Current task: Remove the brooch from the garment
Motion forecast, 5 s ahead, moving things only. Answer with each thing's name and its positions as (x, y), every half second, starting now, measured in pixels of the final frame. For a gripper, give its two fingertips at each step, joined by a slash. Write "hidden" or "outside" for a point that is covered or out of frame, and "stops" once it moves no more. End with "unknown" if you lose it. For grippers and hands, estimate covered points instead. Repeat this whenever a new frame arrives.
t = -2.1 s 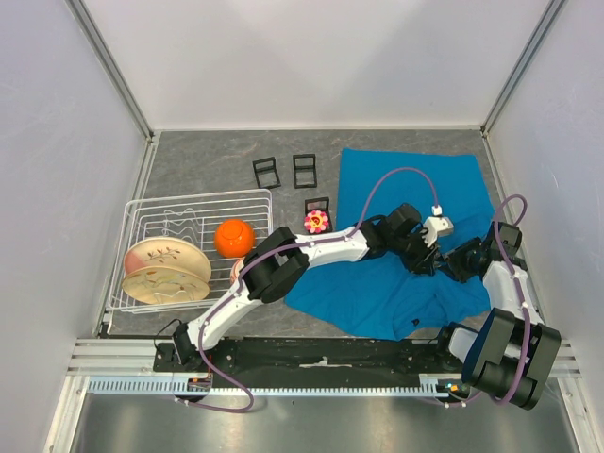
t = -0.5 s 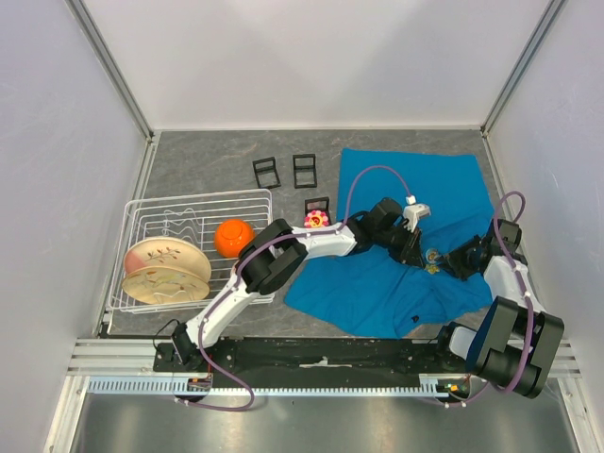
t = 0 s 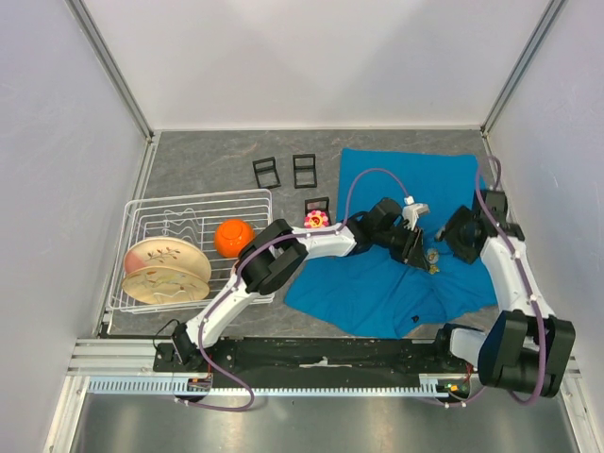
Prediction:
robot's left gripper: (424, 266)/(428, 268) (409, 245)/(413, 244) (412, 253)/(416, 252) (418, 255)/(419, 255) (417, 265)/(419, 265) (424, 270)/(427, 270) (427, 268)/(429, 268) (424, 269)/(426, 270) (418, 273)/(420, 275) (424, 261)/(426, 263) (426, 258)/(428, 260)
robot's right gripper: (438, 241)/(455, 254) (443, 231)/(464, 223) (440, 278)/(452, 265) (433, 214)/(461, 218) (446, 266)/(452, 273) (436, 276)/(441, 283) (433, 268)/(437, 275) (433, 266)/(436, 272) (434, 262)/(437, 268) (437, 252)/(441, 258) (433, 262)/(438, 272)

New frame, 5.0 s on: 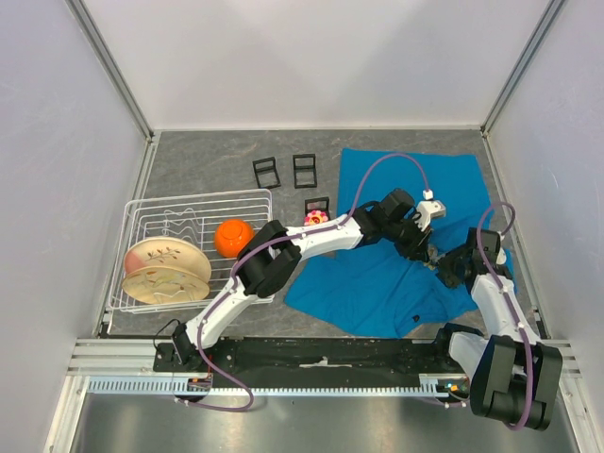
robot's left gripper: (426, 258)/(428, 260) (427, 260)/(428, 262) (427, 267)/(428, 269) (425, 265)/(428, 270) (423, 267)/(424, 273) (425, 269)/(425, 271) (426, 271)/(426, 273) (423, 272)/(423, 272) (424, 272)/(424, 272) (425, 276)/(425, 276) (425, 280)/(425, 280)
robot's right gripper: (433, 263)/(438, 273) (430, 266)/(434, 273) (432, 261)/(436, 268) (435, 261)/(435, 261) (438, 260)/(438, 260) (433, 261)/(434, 263) (432, 260)/(432, 260) (430, 262)/(430, 262) (430, 262)/(430, 263) stops

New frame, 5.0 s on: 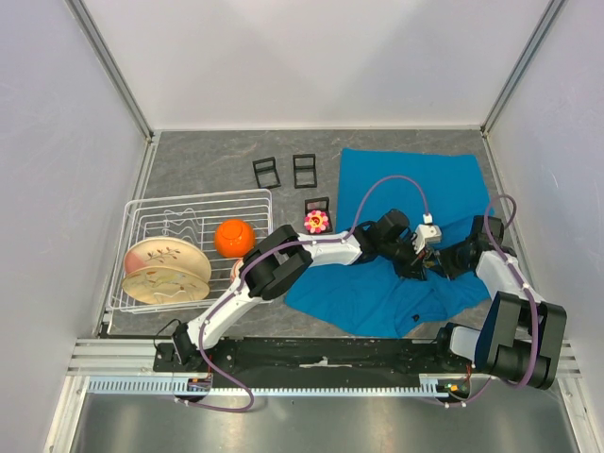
gold leaf-shaped brooch: (429, 263) (428, 258) (425, 253) stops
robot's left gripper: (425, 280)/(425, 280) (423, 285)/(423, 285) (414, 277)/(414, 277) (412, 277)/(412, 277) (411, 278)/(411, 278) (413, 281)/(413, 281) (409, 285)/(409, 285) stops
robot's right gripper: (429, 260)/(431, 266) (428, 253)/(430, 259) (430, 252)/(430, 252) (424, 248)/(427, 257) (425, 253)/(427, 259) (424, 255)/(426, 259) (424, 253)/(424, 253) (428, 253)/(431, 258) (425, 245)/(429, 254) (428, 239)/(433, 249) (426, 248)/(428, 253)

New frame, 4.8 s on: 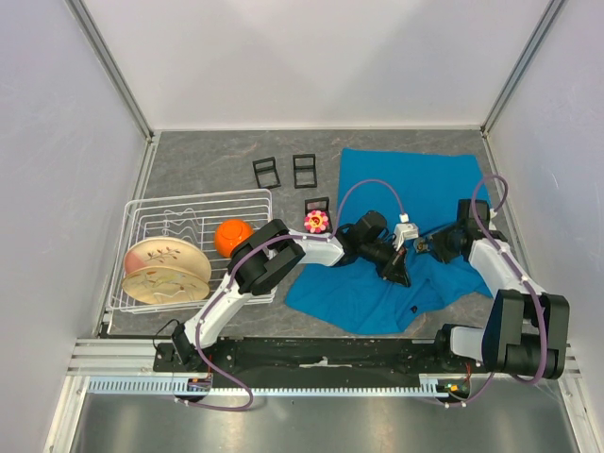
gold leaf-shaped brooch: (424, 248) (424, 252) (428, 251) (437, 246) (461, 253) (478, 277) hidden hidden (328, 231) stops
blue T-shirt: (401, 240) (401, 240) (401, 240) (402, 241) (404, 245) (407, 248) stops
round silvery badge: (420, 243) (421, 244) (421, 244) (421, 246) (429, 257) (440, 266) (444, 270) stops
robot's left gripper: (409, 286)/(409, 286) (409, 286)/(409, 286) (408, 286)/(410, 288) (403, 288)/(405, 291) (408, 295)/(411, 298) (403, 270)/(406, 272) (383, 249)/(386, 252) (312, 211)/(319, 200) (309, 220)/(315, 208) (316, 228)/(319, 220) (322, 229)/(322, 229)
robot's right gripper: (427, 244)/(430, 251) (427, 252)/(427, 252) (431, 251)/(431, 251) (442, 244)/(442, 244) (465, 257)/(465, 257) (492, 278)/(492, 278) (438, 211)/(438, 211) (349, 235)/(349, 235) (328, 237)/(328, 237) (323, 237)/(323, 237) (321, 245)/(331, 225)

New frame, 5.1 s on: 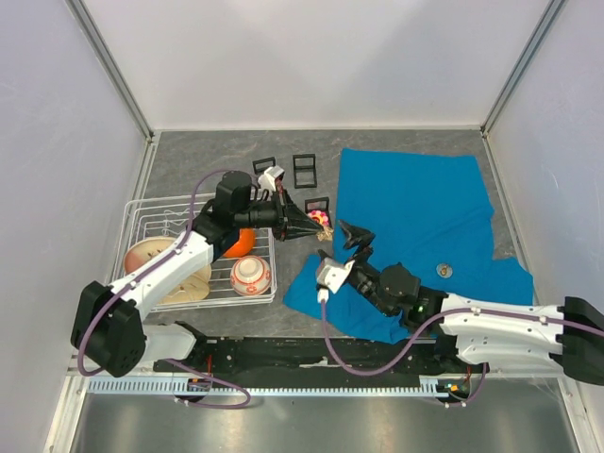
gold leaf-shaped brooch: (325, 233) (320, 221) (313, 218) (304, 211) (304, 212) (304, 212) (304, 212) (304, 213) (306, 217) (298, 222) (291, 230)
robot's left gripper: (321, 227)/(321, 227) (322, 210)/(322, 210) (307, 214)/(307, 214) (299, 208)/(299, 208) (299, 208)/(299, 208) (299, 208)/(299, 208) (300, 210)/(300, 210) (300, 210)/(300, 210) (300, 215)/(300, 215) (290, 209)/(290, 209) (285, 226)/(285, 226)
robot's right gripper: (320, 248)/(336, 221) (331, 243)/(360, 229) (322, 231)/(334, 226) (313, 229)/(319, 224) (309, 217)/(313, 213) (306, 214)/(308, 213) (304, 215)/(305, 214) (306, 213)/(306, 213) (313, 225)/(317, 221) (320, 228)/(323, 223) (300, 238)/(302, 233)

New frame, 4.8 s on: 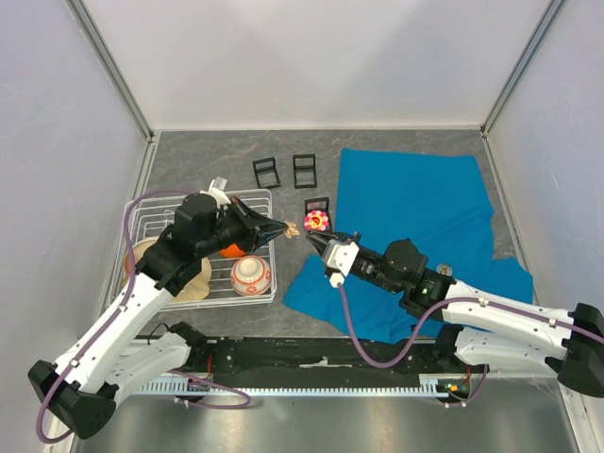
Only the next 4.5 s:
gold leaf-shaped brooch: (292, 229) (291, 231) (289, 233) (309, 205) (335, 168) (320, 168) (308, 170) (306, 172) stops
robot's left gripper: (285, 225)/(285, 225) (285, 228)/(285, 228) (284, 229)/(284, 229) (269, 221)/(282, 203) (265, 203)/(282, 197) (279, 208)/(294, 204) stops
robot's right gripper: (307, 235)/(309, 230) (294, 242)/(295, 237) (293, 236)/(293, 236) (308, 213)/(308, 213) (339, 171)/(339, 171) (324, 165)/(324, 165) (313, 174)/(313, 174) (311, 178)/(311, 178) stops

